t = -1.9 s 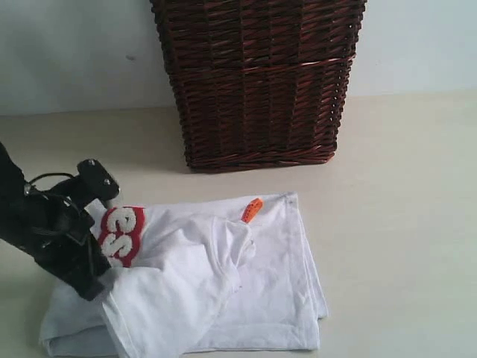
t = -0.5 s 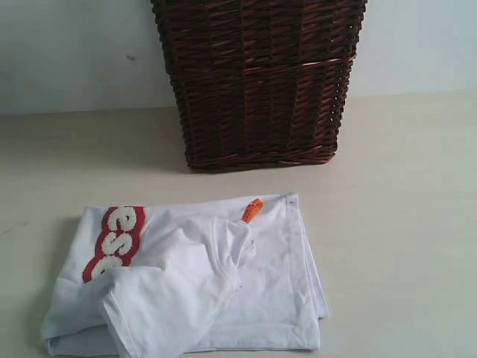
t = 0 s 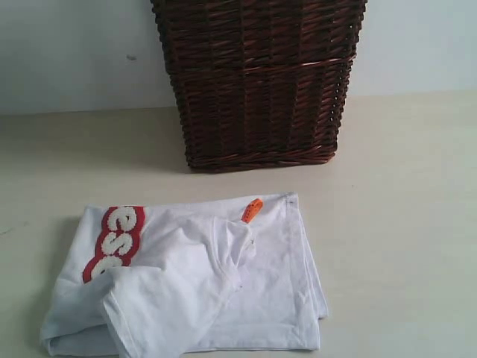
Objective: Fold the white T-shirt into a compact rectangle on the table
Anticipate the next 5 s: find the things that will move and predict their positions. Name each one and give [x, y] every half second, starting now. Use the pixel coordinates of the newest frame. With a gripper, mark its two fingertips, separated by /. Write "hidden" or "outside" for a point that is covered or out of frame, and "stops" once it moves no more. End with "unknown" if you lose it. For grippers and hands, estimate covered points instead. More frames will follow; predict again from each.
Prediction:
white T-shirt: [189, 279] [189, 279] [189, 279] [189, 279] [189, 279] [189, 279] [189, 279] [189, 279] [190, 279] [198, 276] [232, 272]
robot's right gripper: outside outside [348, 281]/[361, 273] [188, 350]/[191, 286] [202, 323]/[206, 291] [214, 293]/[214, 292] [241, 255]/[260, 228] [224, 274]/[246, 253] [223, 262]/[224, 261] [238, 224]/[238, 223] [296, 254]/[302, 242]

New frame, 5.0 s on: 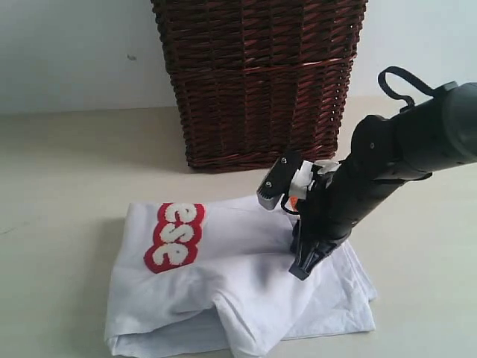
white T-shirt: [232, 272] [230, 272] [230, 272] [230, 272] [229, 271] [227, 270] [233, 275] [234, 277] [241, 279] [263, 289] [257, 288]
robot's right gripper: [296, 254]/[302, 242] [277, 216]/[299, 183] [231, 357]/[251, 310] [258, 329]/[258, 327] [253, 347]/[265, 312] [249, 332]/[253, 325] [250, 334]/[254, 324] [246, 325]/[249, 317] [328, 328]/[326, 319] [366, 296]/[360, 243] [255, 347]/[257, 342]

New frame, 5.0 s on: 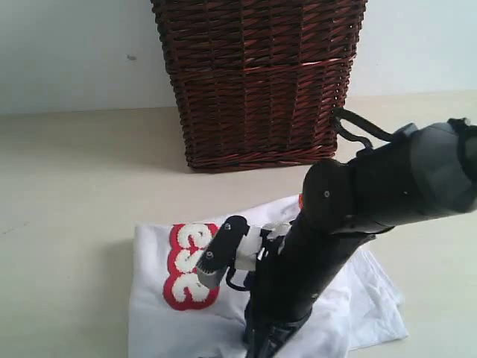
white T-shirt: [257, 288] [236, 269] [236, 269] [243, 267] [281, 257] [296, 254] [290, 257] [266, 273] [252, 278] stops
robot's right gripper: [255, 347]/[257, 342] [264, 225]/[296, 192] [277, 266]/[305, 257] [281, 253]/[282, 253] [369, 194]/[370, 193] [361, 208]/[388, 193] [287, 208]/[298, 201] [258, 273]/[258, 272] [237, 221]/[237, 220] outside outside

